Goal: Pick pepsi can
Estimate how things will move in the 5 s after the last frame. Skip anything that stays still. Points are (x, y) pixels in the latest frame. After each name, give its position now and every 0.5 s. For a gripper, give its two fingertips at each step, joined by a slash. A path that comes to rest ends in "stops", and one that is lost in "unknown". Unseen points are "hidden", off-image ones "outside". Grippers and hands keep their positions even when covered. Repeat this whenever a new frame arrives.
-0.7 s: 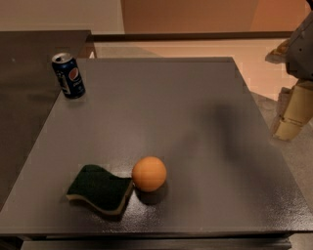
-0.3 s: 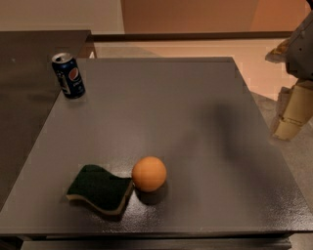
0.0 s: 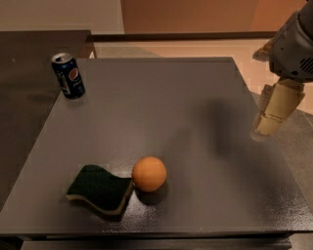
robot gripper with beige fingers: (258, 138)/(255, 57) (219, 126)/(227, 55) (186, 116)/(201, 54) (157, 108)/(176, 53) (133, 103)/(153, 54) (111, 101)/(133, 55) (92, 98)/(116, 56) (76, 96)/(101, 56) (63, 94)/(89, 56) (55, 92)/(81, 57) (57, 83)/(73, 62)

